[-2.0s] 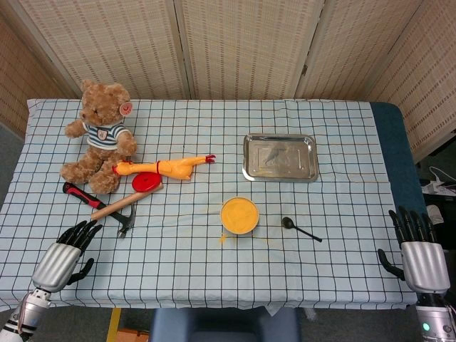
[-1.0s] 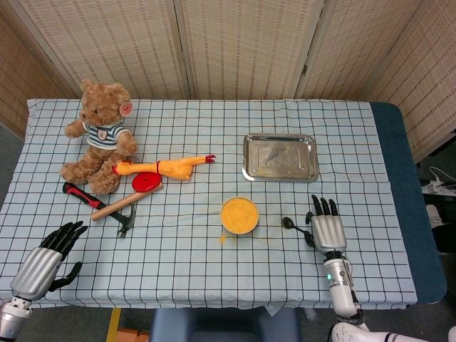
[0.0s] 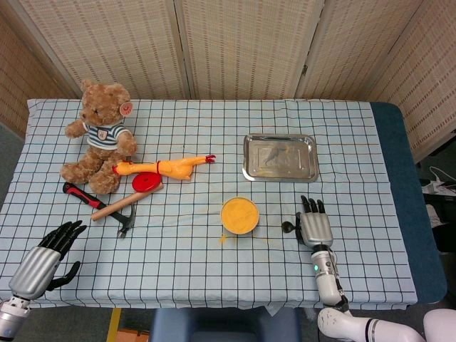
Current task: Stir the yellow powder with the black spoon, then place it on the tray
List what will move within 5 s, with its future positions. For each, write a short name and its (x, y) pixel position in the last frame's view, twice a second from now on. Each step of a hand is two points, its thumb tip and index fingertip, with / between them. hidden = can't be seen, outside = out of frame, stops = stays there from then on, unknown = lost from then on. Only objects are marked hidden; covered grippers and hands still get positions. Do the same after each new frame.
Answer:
black spoon: (302, 229) (303, 225) (280, 211) (258, 208) (254, 211) stops
right robot hand: (297, 229)/(298, 222) (298, 225)/(298, 217) (276, 212)/(275, 204) (254, 209)/(252, 201) (250, 211)/(246, 198) (266, 207)/(260, 190) (281, 204)/(277, 194) (275, 205)/(271, 194) stops

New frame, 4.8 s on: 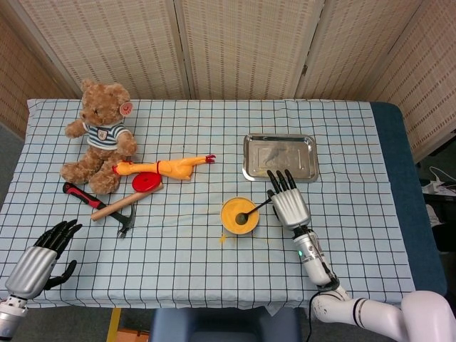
black spoon: (254, 212) (254, 212) (254, 212) (254, 211) (253, 210) (253, 209) (251, 207) (251, 207) (252, 205) (244, 204) (254, 209)
right robot hand: (274, 205)/(269, 194) (275, 205)/(269, 192) (273, 204)/(268, 193) (272, 203)/(268, 193) (270, 202)/(267, 193) (268, 202)/(265, 192) (268, 202)/(264, 193) (269, 203)/(265, 194) (270, 202)/(267, 195) (259, 201)/(256, 193) (268, 207)/(265, 199)

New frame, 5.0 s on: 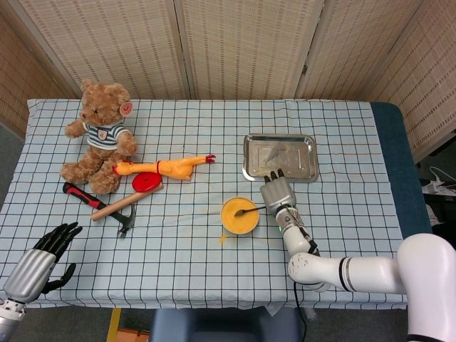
right robot hand: (268, 207)/(265, 199) (269, 199)/(266, 192) (269, 204)/(267, 196) (271, 209)/(268, 200) (276, 212)/(272, 202) (273, 211)/(268, 200) (269, 207)/(265, 198) (274, 214)/(269, 202) (264, 212)/(261, 203) (263, 202)/(260, 194) (262, 206)/(259, 198)

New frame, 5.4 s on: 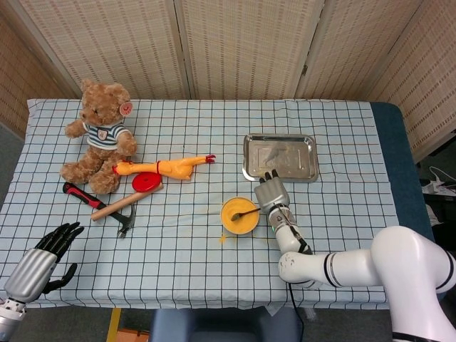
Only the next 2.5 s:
black spoon: (250, 212) (255, 202) (269, 174) (286, 160) (281, 165) (281, 166)
right robot hand: (261, 209)/(259, 200) (270, 200)/(268, 192) (286, 173)/(285, 165) (299, 162)/(299, 153) (299, 161)/(298, 142) (324, 195)/(320, 162)

